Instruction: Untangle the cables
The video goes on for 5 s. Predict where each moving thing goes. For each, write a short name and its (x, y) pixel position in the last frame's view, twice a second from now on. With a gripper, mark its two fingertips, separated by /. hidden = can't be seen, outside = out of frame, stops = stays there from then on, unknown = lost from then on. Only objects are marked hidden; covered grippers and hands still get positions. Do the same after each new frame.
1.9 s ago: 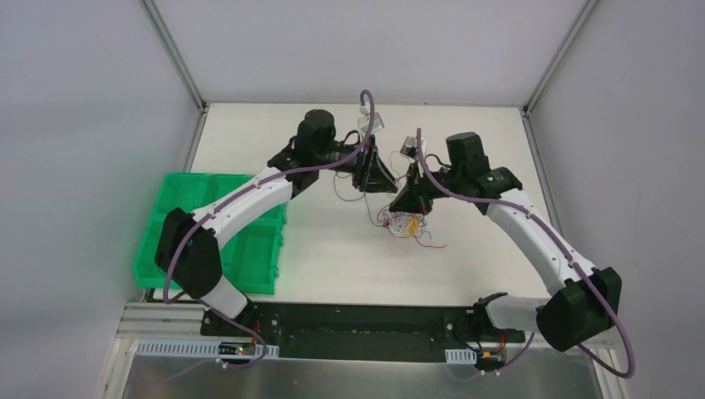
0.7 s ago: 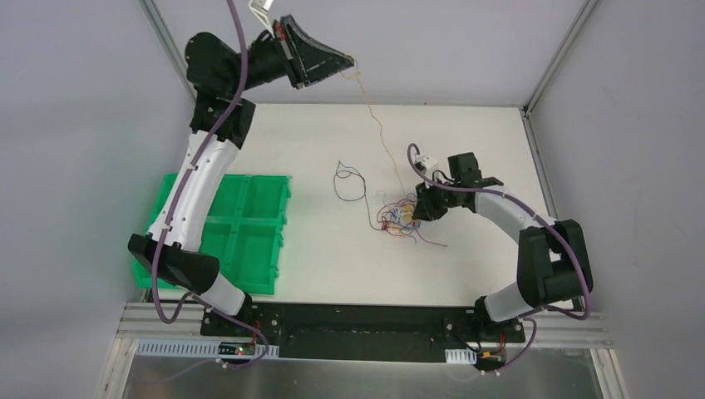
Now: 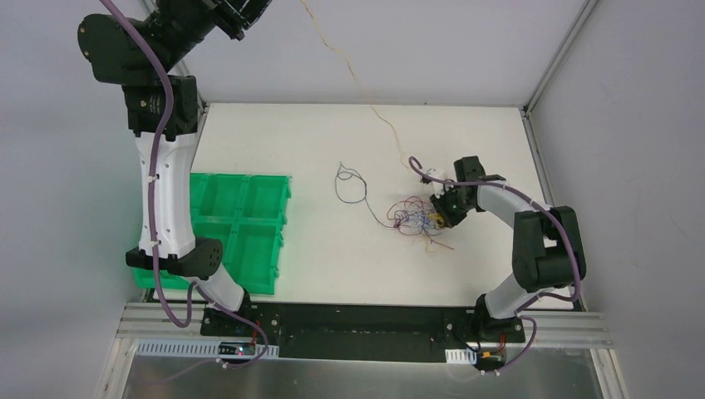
yellow cable: (359, 90) (344, 91) (190, 69) (268, 64) (198, 184) (195, 149) (145, 119) hidden (112, 127) (109, 119) (81, 100)
yellow cable: (436, 223) (443, 208) (453, 213) (446, 229) stops
red cable: (414, 217) (430, 213) (438, 212) stops
blue cable: (419, 218) (434, 214) (443, 214) stops
blue cable: (422, 222) (438, 218) (447, 218) stops
white cable: (415, 216) (431, 212) (439, 211) stops
robot's left gripper: outside outside outside (196, 24)/(197, 24) (172, 75)/(174, 75) (126, 62)/(128, 62) (81, 33)/(83, 33) (86, 94)/(87, 94) (55, 41)/(57, 41) (50, 19)/(52, 20) outside
robot's right gripper: (440, 225)/(440, 225) (458, 220)/(458, 220) (467, 223)/(468, 223) (452, 222)/(472, 212) (447, 203)/(467, 197) (441, 204)/(461, 197) (442, 200)/(462, 192) (441, 201)/(461, 193) (440, 201)/(459, 194) stops

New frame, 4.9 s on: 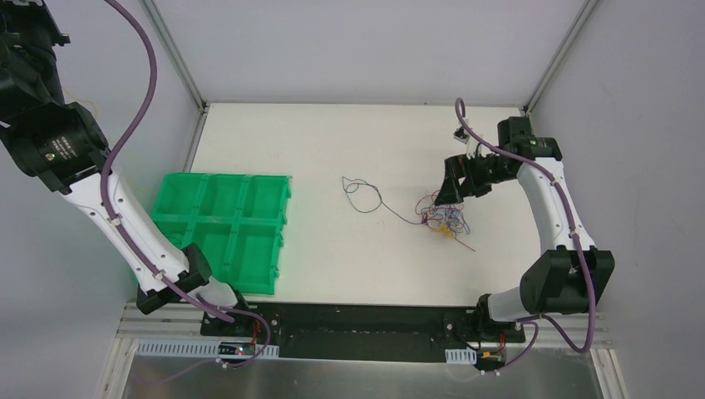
yellow cable: (84, 101) (64, 89) (83, 93) (103, 97) (123, 101) (155, 101) (149, 111) (157, 118) (166, 132) (174, 162) (181, 188)
robot's left gripper: outside outside outside outside outside outside (77, 9)/(79, 9) (94, 38)/(95, 37) (92, 35)/(94, 35) (105, 70)/(107, 70) (147, 148)/(148, 148)
robot's right gripper: (436, 203)/(455, 196) (435, 203)/(455, 196) (414, 189)/(431, 179) (393, 178)/(407, 164) (393, 180)/(407, 166) (393, 185)/(408, 173) (394, 187)/(409, 174) (394, 187)/(409, 175) (394, 190)/(409, 177) (394, 191)/(410, 179) (397, 199)/(413, 186)

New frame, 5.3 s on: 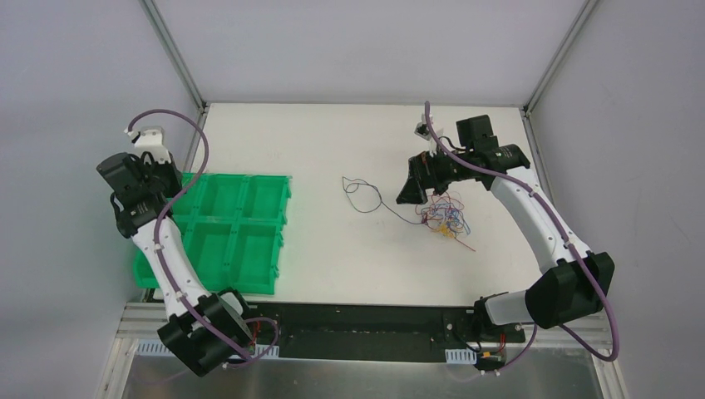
yellow cable: (180, 196) (180, 198) (185, 196) (180, 196) (163, 195) (176, 196) (184, 197) stops
robot's left gripper: (179, 172)/(180, 172) (175, 187)/(176, 186) (158, 181)/(160, 181) (152, 194)/(153, 193) (97, 161)/(99, 161) (155, 182)/(156, 182) (184, 188)/(185, 188) (178, 195)/(179, 195) (170, 196)/(183, 192) (170, 159)/(206, 158) (322, 169)/(337, 189)
robot's right gripper: (397, 201)/(414, 188) (398, 201)/(414, 189) (398, 202)/(414, 189) (399, 204)/(415, 191) (400, 205)/(416, 192) (399, 205)/(416, 192) (399, 204)/(416, 192) (400, 205)/(418, 193) (401, 205)/(419, 193) (409, 207)/(428, 196) (435, 209)/(456, 206)

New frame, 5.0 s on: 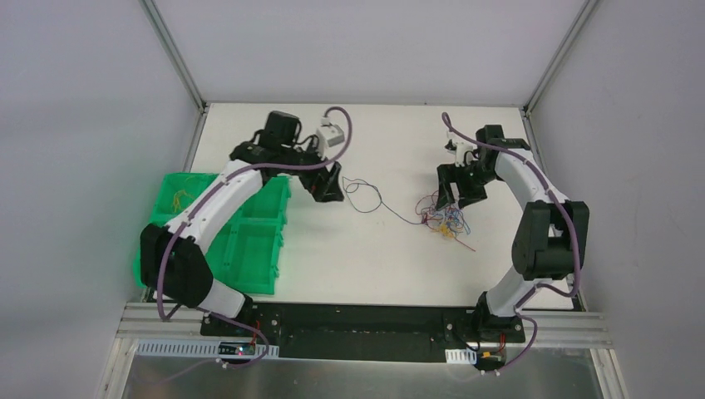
yellow cable: (445, 230) (442, 233) (442, 235) (443, 234) (438, 234) (434, 238) (424, 238) (386, 195) (295, 148) (211, 179) (182, 198)
dark purple cable: (371, 197) (374, 200) (379, 205) (382, 207) (376, 200) (370, 193) stops
red cable: (439, 214) (439, 214) (440, 214) (441, 215) (435, 214) (430, 213) stops
robot's left gripper: (330, 176)/(344, 196) (361, 174)/(370, 193) (401, 198)/(400, 217) (423, 217)/(422, 226) (408, 214)/(408, 215) (412, 220)/(413, 237) (424, 237)/(424, 238) (383, 181)/(383, 182) (283, 128)/(284, 129) (190, 165)/(191, 165) (168, 181)/(169, 181)
robot's right gripper: (438, 209)/(457, 206) (444, 209)/(444, 209) (450, 209)/(450, 209) (450, 212)/(450, 212) (440, 213)/(449, 217) (433, 217)/(435, 218) (435, 219)/(435, 219) (443, 220)/(443, 220) (444, 220)/(444, 220) (440, 221)/(440, 221) (439, 209)/(439, 209)

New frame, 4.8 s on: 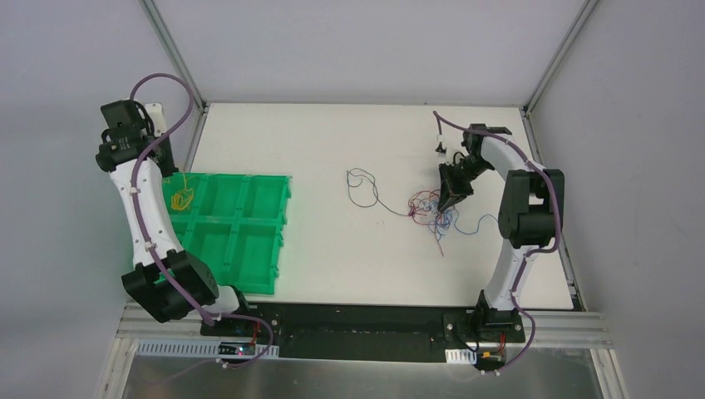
red cable: (427, 211) (427, 211) (427, 210) (383, 222) (382, 223) (380, 224) (377, 223) (390, 221) (411, 221) stops
blue cable: (441, 217) (440, 217) (426, 213) (380, 235) (379, 237) (381, 231) (385, 215) (339, 180) (259, 150) (229, 172) (228, 197)
blue cable: (455, 222) (454, 222) (446, 219) (399, 230) (398, 230) (399, 230) (397, 226) (406, 223) (420, 223) stops
white cable: (435, 214) (435, 214) (425, 211) (379, 227) (378, 227) (379, 225) (377, 220) (387, 218) (406, 218) stops
robot's left gripper: (167, 172)/(169, 172) (176, 190)/(178, 190) (211, 132)/(244, 140) (326, 185)/(341, 194) (389, 228)/(391, 241) (390, 233)/(390, 234) (393, 211)/(393, 212) (350, 110)/(351, 111) (258, 97)/(259, 97) (224, 173)/(224, 173) (217, 180)/(236, 181)
robot's right gripper: (440, 210)/(440, 210) (438, 212)/(438, 212) (418, 201)/(418, 201) (412, 208)/(424, 205) (414, 210)/(423, 211) (398, 209)/(412, 212) (382, 223)/(383, 222) (393, 220)/(393, 220) (431, 210)/(431, 210) (427, 215)/(427, 215) (416, 209)/(416, 209)

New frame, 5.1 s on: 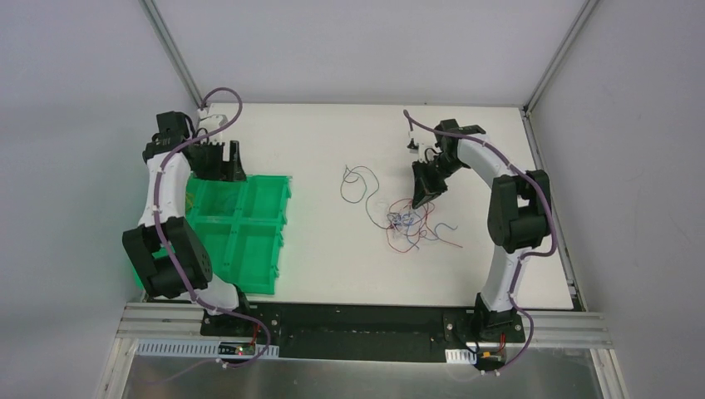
blue cable: (418, 227) (402, 239) (399, 239) (402, 238) (409, 235) (418, 234) (420, 232) (421, 231) (410, 218) (395, 200) (380, 182)
white cable: (405, 222) (398, 223) (396, 220) (388, 197) (358, 146) (303, 105) (281, 104) (284, 84) (312, 97) (346, 123) (381, 148)
robot's left gripper: (224, 174)/(247, 177) (357, 192)/(365, 209) (388, 201)/(390, 205) (394, 171)/(394, 171) (329, 68)/(330, 69) outside (226, 14)/(228, 15) (262, 23)/(263, 24) (274, 74)/(275, 74) (350, 131)/(351, 132) (378, 134)/(384, 144)
robot's right gripper: (414, 207)/(414, 207) (398, 202)/(398, 202) (392, 196)/(392, 196) (390, 213)/(396, 213) (396, 217)/(405, 215) (407, 220)/(416, 218) (414, 213)/(427, 209) (370, 188)/(379, 180) (365, 78)/(365, 78) (364, 109)/(364, 109) (368, 113)/(368, 113)

